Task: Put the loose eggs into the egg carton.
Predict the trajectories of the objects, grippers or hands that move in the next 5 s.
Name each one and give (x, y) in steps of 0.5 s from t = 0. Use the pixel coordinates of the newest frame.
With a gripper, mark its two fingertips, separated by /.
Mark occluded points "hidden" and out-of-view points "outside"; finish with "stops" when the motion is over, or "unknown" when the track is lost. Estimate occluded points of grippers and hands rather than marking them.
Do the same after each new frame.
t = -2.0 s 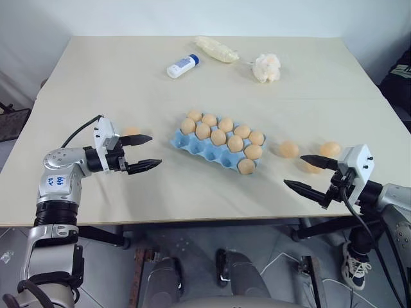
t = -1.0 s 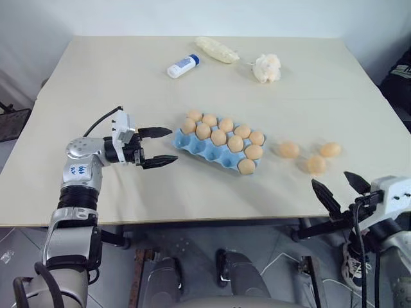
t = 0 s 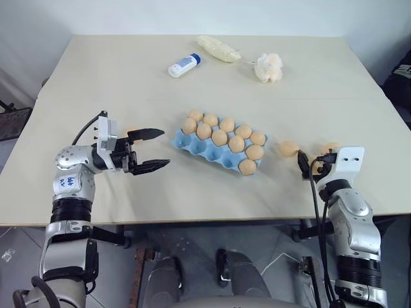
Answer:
brown egg: (315, 164) (315, 164) (281, 156) (246, 147) (226, 151) (228, 159) stops
brown egg: (288, 150) (288, 150) (288, 150) (288, 150) (288, 150) (288, 150) (288, 150) (288, 150) (288, 149) (287, 147) (278, 140)
left gripper: (165, 132)/(170, 160) (162, 130)/(170, 158) (159, 132)/(166, 160) (155, 134)/(163, 162) (149, 135)/(156, 164) (148, 134)/(155, 163) (149, 134)/(156, 162) (152, 134)/(158, 162) (151, 134)/(158, 162) (148, 138)/(156, 166) (146, 139)/(154, 167)
right gripper: (299, 150)/(330, 150) (301, 157)/(328, 157) (268, 151)/(290, 148) (235, 146)/(252, 138) (214, 152)/(227, 140) (222, 152)/(240, 133) (284, 173)/(308, 156) (314, 181)/(341, 166) (289, 151)/(316, 142) (275, 144)/(298, 137) (266, 139)/(286, 134)

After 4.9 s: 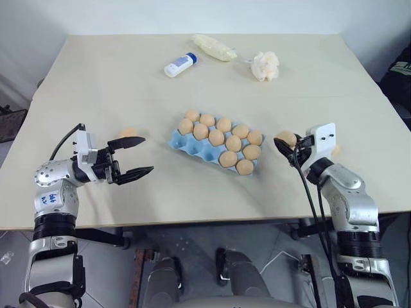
brown egg: (286, 140) (225, 140) (210, 148) (210, 151) stops
brown egg: (330, 150) (330, 150) (326, 147) (329, 149) (330, 150) (330, 150) (330, 150) (331, 149) (331, 147) (316, 146) (271, 138)
left gripper: (146, 139)/(154, 167) (145, 138)/(154, 166) (143, 140)/(152, 168) (141, 141)/(150, 170) (139, 137)/(148, 165) (138, 132)/(147, 159) (141, 129)/(148, 157) (150, 141)/(154, 169) (158, 154)/(160, 183) (156, 152)/(158, 181) (151, 146)/(155, 174)
right gripper: (274, 138)/(294, 133) (214, 142)/(233, 134) (194, 150)/(213, 131) (219, 148)/(239, 129) (290, 168)/(316, 160) (314, 177)/(342, 172) (316, 156)/(345, 153) (312, 132)/(341, 130) (314, 133)/(339, 131) (298, 137)/(320, 132) (253, 133)/(271, 125)

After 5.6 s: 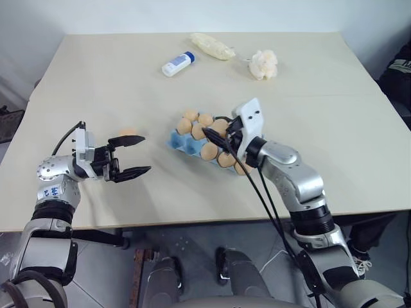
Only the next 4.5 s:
brown egg: (219, 128) (204, 137) (192, 146) (192, 146) (194, 146) (197, 146) stops
brown egg: (128, 137) (127, 137) (126, 137) (126, 137) (128, 136) (132, 135) (132, 135) (135, 135) (154, 132) (173, 129)
left gripper: (145, 138)/(152, 167) (138, 138)/(146, 166) (133, 138)/(142, 167) (128, 132)/(142, 160) (106, 137)/(132, 151) (98, 158)/(126, 161) (111, 139)/(138, 143) (127, 128)/(151, 134) (153, 124)/(170, 131) (178, 120)/(189, 128)
right gripper: (202, 128)/(215, 117) (183, 133)/(200, 119) (166, 137)/(186, 119) (214, 145)/(227, 118) (263, 166)/(270, 139) (288, 171)/(292, 144) (283, 162)/(289, 134) (281, 163)/(289, 134) (284, 163)/(294, 136) (287, 164)/(299, 137)

